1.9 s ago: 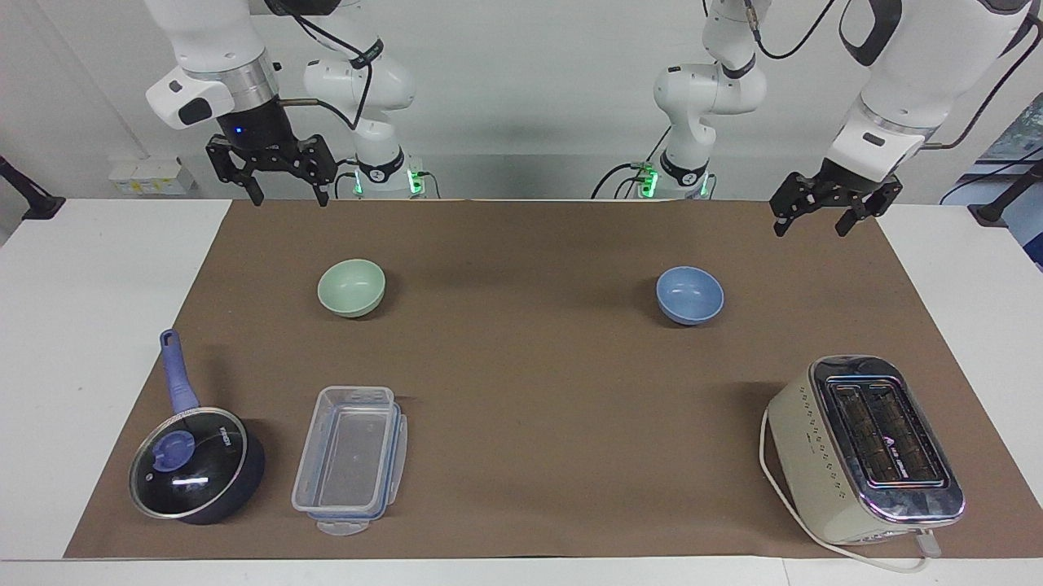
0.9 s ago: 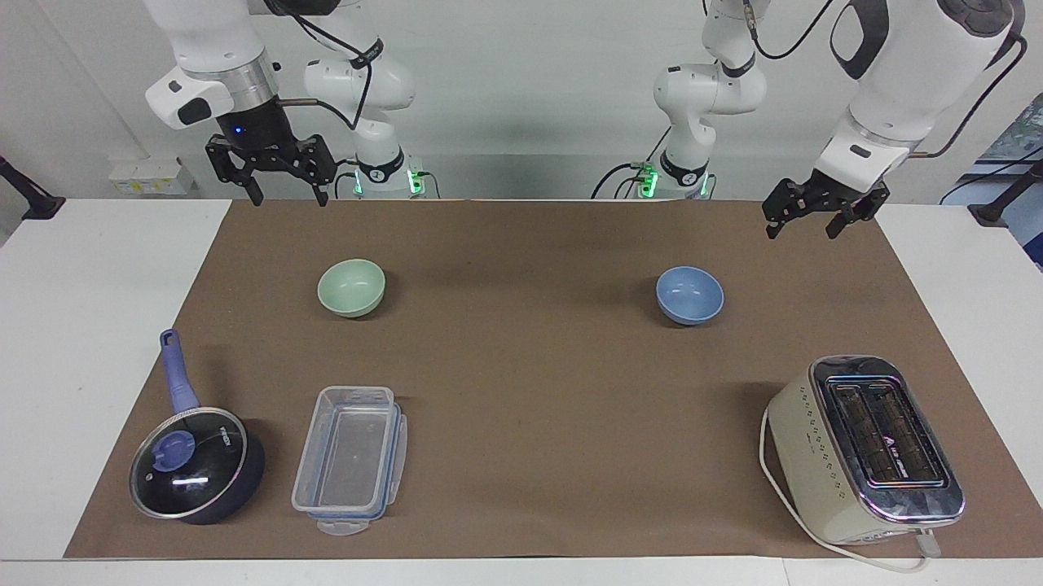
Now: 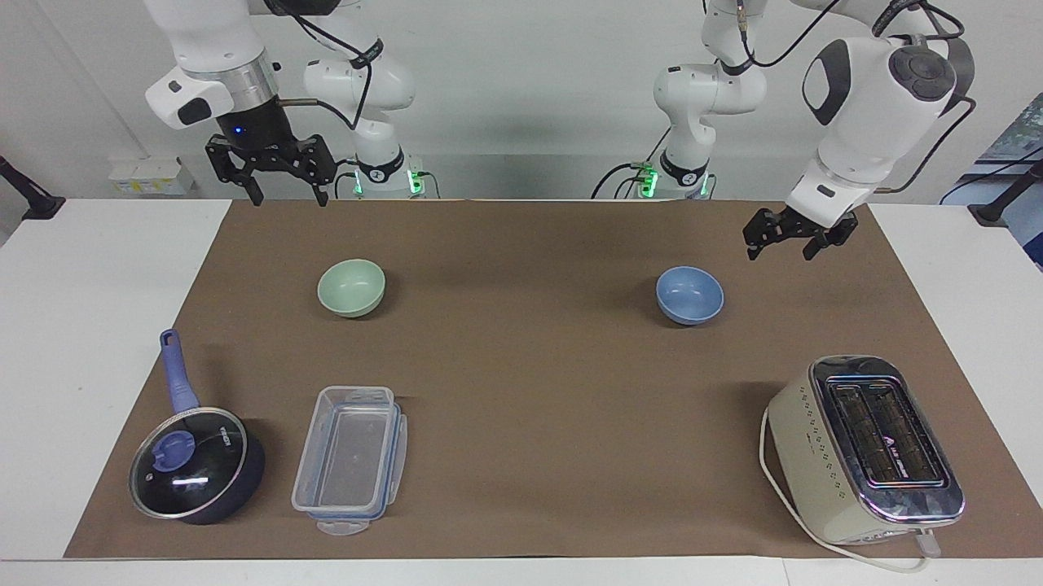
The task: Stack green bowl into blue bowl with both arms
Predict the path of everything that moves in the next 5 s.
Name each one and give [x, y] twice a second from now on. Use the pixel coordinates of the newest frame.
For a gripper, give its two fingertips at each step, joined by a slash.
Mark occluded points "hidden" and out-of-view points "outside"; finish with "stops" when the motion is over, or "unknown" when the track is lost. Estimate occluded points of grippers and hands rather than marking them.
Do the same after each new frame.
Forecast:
blue bowl: [689, 296] [689, 296] [689, 296] [688, 296] [673, 296] [675, 294] [680, 279] [642, 265] [588, 253] [543, 255] [537, 265]
robot's left gripper: [743, 266]/[793, 265] [718, 283]/[763, 282] [697, 292]/[739, 292] [693, 296]/[725, 297] [704, 297]/[706, 297] [707, 295]/[709, 295] [717, 281]/[719, 281] [674, 270]/[676, 270] [607, 254]/[608, 255] [571, 262]/[572, 262] [564, 268]/[566, 268]

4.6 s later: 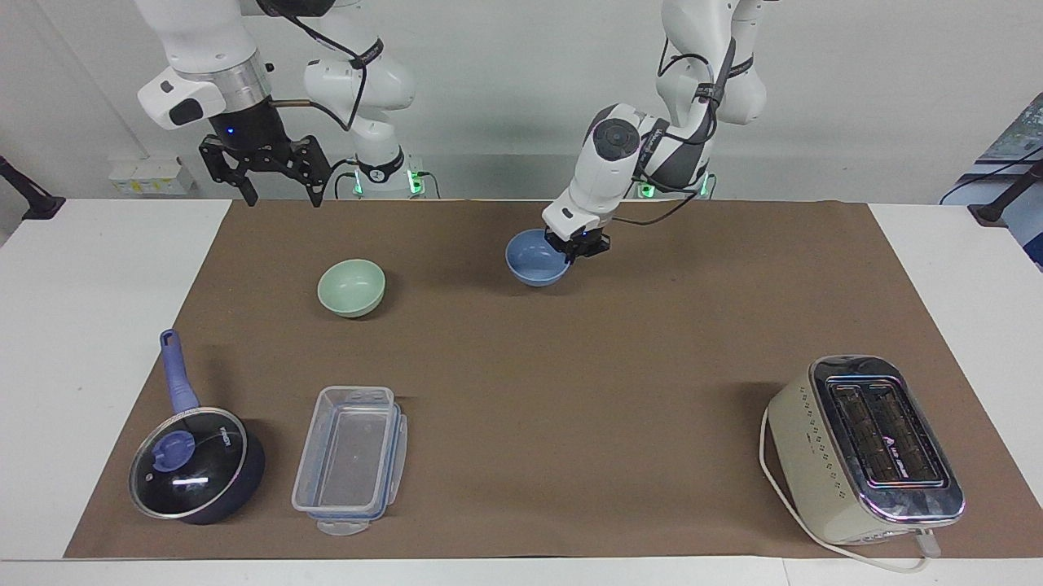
robot's left gripper: [568, 263]/[570, 263] [563, 268]/[567, 269] [557, 269]/[588, 272] [602, 268]/[646, 268] [682, 269]/[730, 268] [760, 262]/[812, 260] [779, 231]/[835, 228] stops
robot's right gripper: [255, 200]/[316, 202] [255, 200]/[316, 202] [255, 200]/[316, 202] [255, 200]/[316, 202] [255, 200]/[316, 202] [255, 200]/[316, 202] [255, 200]/[316, 202] [255, 200]/[316, 202] [255, 200]/[315, 202] [260, 207]/[318, 209] [277, 249]/[327, 251]

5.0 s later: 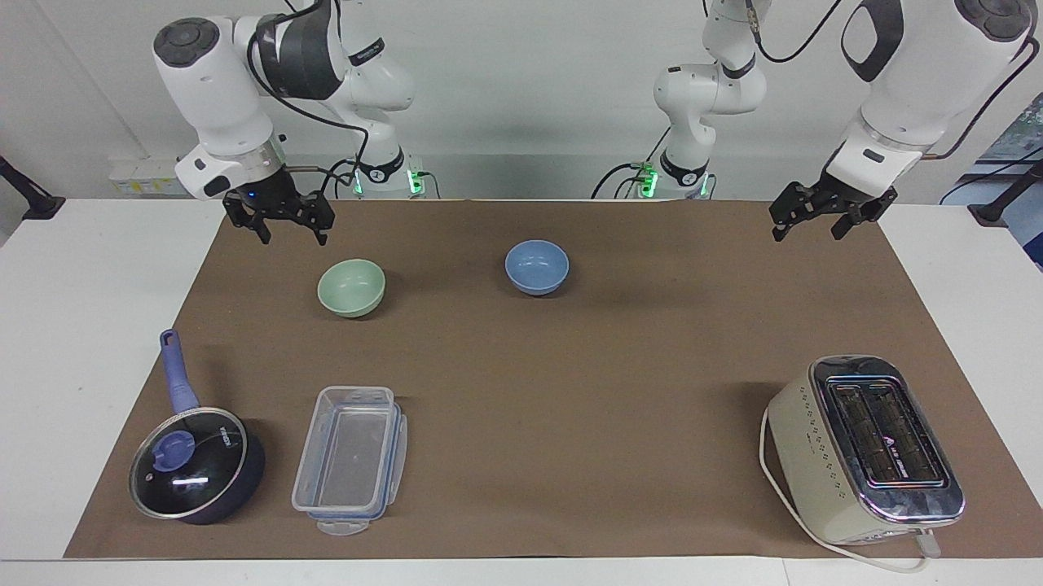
green bowl: [350, 288] [350, 288] [350, 288] [354, 288] [367, 271] [448, 240] [507, 239] [532, 249] [536, 255] stops
robot's right gripper: [280, 253]/[330, 255] [301, 276]/[344, 278] [310, 283]/[343, 285] [322, 286]/[335, 287] [329, 273]/[331, 273] [412, 240]/[414, 240] [479, 237]/[481, 237] [500, 251]/[502, 251] [506, 257]/[508, 257] stops

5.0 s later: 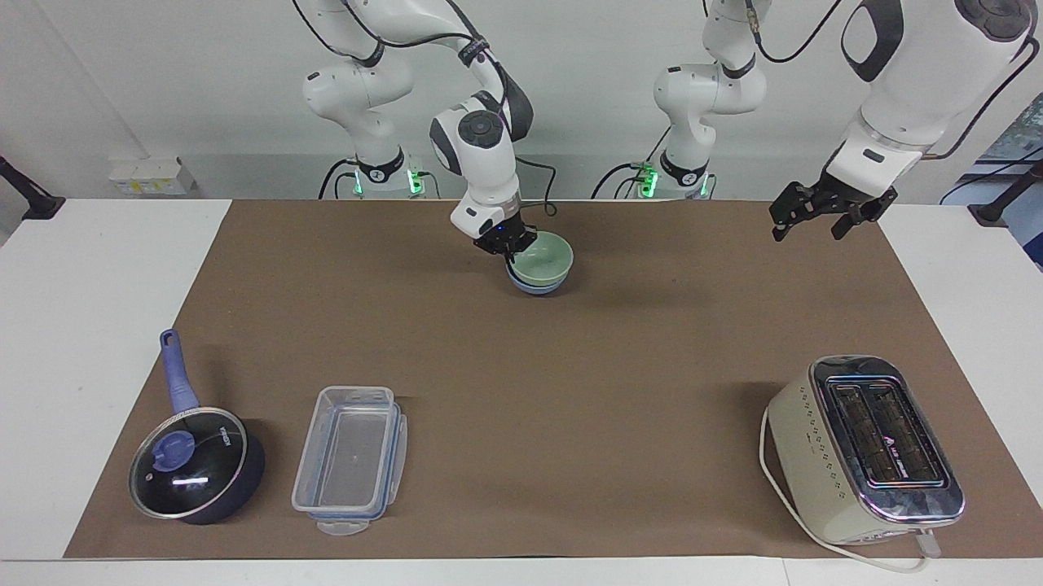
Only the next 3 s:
robot's right gripper: [509, 261]/[511, 261] [504, 261]/[514, 260] [469, 250]/[499, 248] [341, 232]/[393, 227] [289, 215]/[349, 215] [264, 200]/[327, 204] [257, 197]/[318, 201]

